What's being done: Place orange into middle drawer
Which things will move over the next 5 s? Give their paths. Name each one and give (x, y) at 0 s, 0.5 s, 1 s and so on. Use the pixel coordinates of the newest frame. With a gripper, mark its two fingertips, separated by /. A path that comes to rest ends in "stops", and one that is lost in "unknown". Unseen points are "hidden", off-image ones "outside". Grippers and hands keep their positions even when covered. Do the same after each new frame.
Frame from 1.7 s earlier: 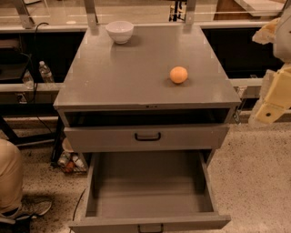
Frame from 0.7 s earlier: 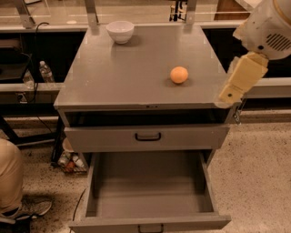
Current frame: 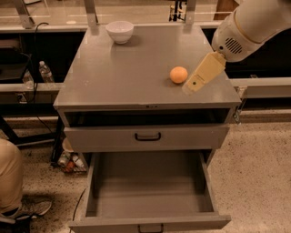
robot gripper with yellow fingers: (186, 90)/(213, 46) (188, 87)/(217, 48) (188, 85)/(216, 49) (186, 84)/(213, 49) (184, 82)/(211, 48) (178, 86)/(202, 50) (173, 88)/(197, 52) (168, 87)/(191, 55) (166, 84)/(181, 63) (168, 80)/(175, 69) (172, 76)/(180, 65)

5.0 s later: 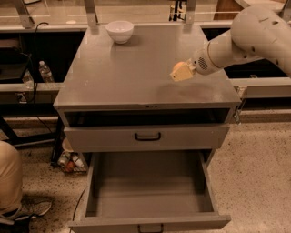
orange: (182, 71) (190, 75) (198, 79) (203, 99) (203, 115) (201, 130) (196, 147) (191, 160) (190, 162) (183, 168) (176, 173)
robot gripper with yellow fingers: (172, 76)/(180, 65) (180, 81)/(188, 69) (188, 85)/(196, 73) (192, 104)/(201, 92) (192, 120)/(201, 108) (190, 135)/(199, 124) (186, 153)/(193, 142) (181, 166)/(188, 155) (181, 167)/(187, 157) (175, 174)/(181, 163) (168, 179)/(174, 168)

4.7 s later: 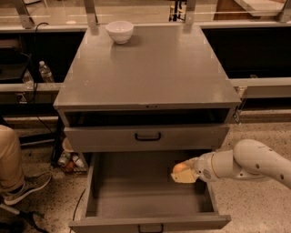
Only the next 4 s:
orange: (181, 171) (173, 175) (166, 179) (161, 182) (158, 182) (158, 184) (159, 185) (161, 187) (158, 192)
robot gripper with yellow fingers: (173, 177)/(179, 165) (166, 180)/(172, 169) (158, 184)/(164, 173) (153, 187)/(159, 176) (151, 187)/(157, 177) (150, 188)/(157, 178) (150, 191)/(162, 175) (149, 194)/(170, 171) (156, 189)/(181, 165)

